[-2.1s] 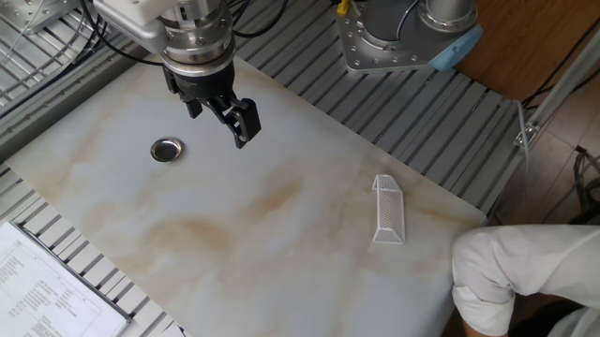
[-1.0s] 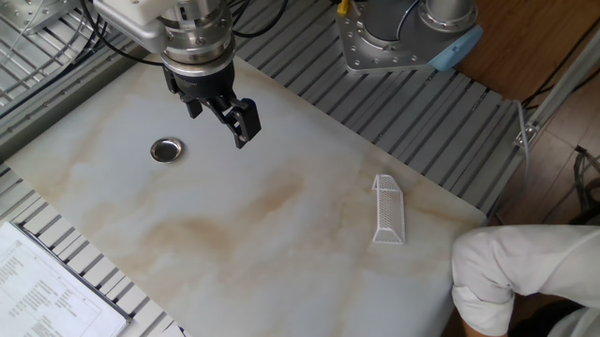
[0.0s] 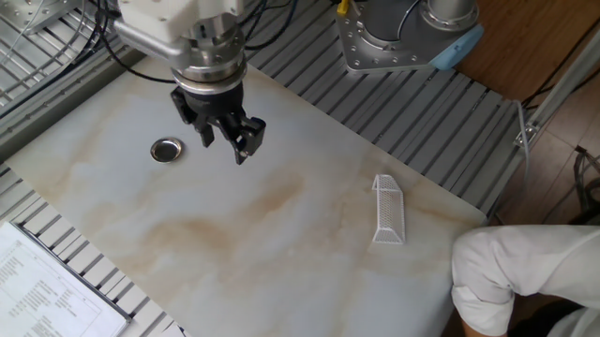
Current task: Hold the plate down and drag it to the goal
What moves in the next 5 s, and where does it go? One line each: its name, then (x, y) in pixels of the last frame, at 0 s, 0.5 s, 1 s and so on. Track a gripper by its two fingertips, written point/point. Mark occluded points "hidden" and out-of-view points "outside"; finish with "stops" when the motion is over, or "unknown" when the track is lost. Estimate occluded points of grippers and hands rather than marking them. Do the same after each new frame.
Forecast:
gripper: (241, 159)/(210, 143) (226, 152)/(192, 139) (223, 141)/(194, 131) (209, 128)/(180, 119) (197, 128)/(169, 118) (182, 143)/(156, 135) (168, 145)/(143, 137) (158, 143)/(136, 136) (157, 147)/(136, 140) (161, 153)/(144, 147) (161, 152)/(144, 146)

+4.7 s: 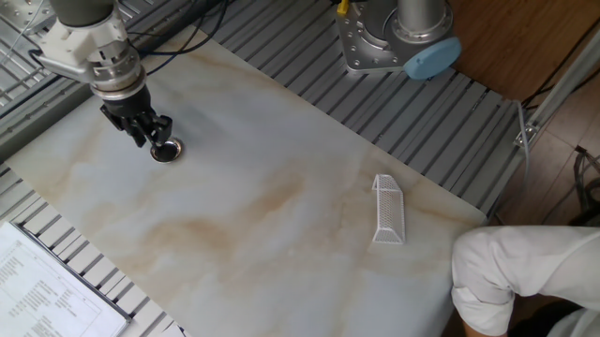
small round metal plate: (167, 150) (167, 150) (167, 150) (167, 150) (171, 152) (172, 153) (180, 155) (188, 158) (196, 160) (207, 166) (218, 171)
gripper: (161, 153)/(144, 147) (162, 151)/(145, 145) (165, 151)/(149, 146) (164, 152)/(153, 149) (159, 150)/(158, 150) (160, 149)/(160, 149) (170, 153)/(169, 152) (174, 153)/(174, 153) (184, 155)/(183, 155) (194, 159)/(193, 159) (204, 163)/(204, 163)

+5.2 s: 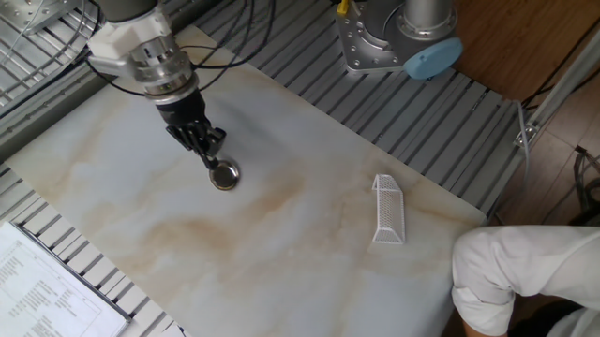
small round metal plate: (224, 174) (232, 175) (237, 173) (250, 178) (259, 178) (274, 180) (286, 184) (298, 188) (300, 191) (309, 195) (321, 191)
gripper: (213, 167)/(213, 167) (222, 168)/(221, 168) (228, 167)/(228, 167) (240, 174)/(239, 174) (247, 170)/(246, 170) (263, 174)/(263, 174) (276, 175)/(275, 175) (287, 181)/(286, 181) (289, 185)/(289, 184) (296, 189)/(296, 189) (313, 185)/(312, 185)

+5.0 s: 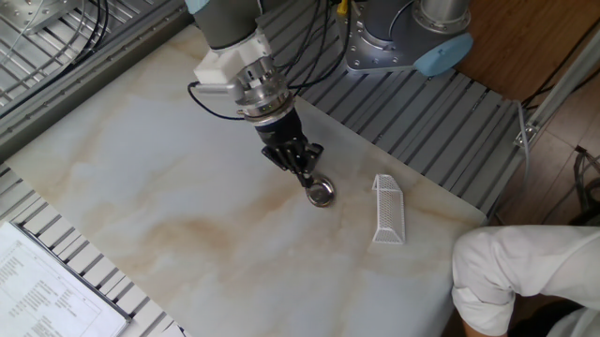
small round metal plate: (321, 191) (338, 205) (339, 200) (346, 203) (352, 206) (357, 208) (365, 210) (372, 212) stops
gripper: (309, 184)/(309, 184) (328, 197)/(327, 197) (329, 194)/(328, 194) (335, 198)/(335, 198) (342, 199)/(341, 199) (347, 200)/(347, 200) (356, 204)/(356, 204) (369, 204)/(365, 204) (378, 203)/(353, 202) (354, 200)/(354, 200) (328, 190)/(327, 190)

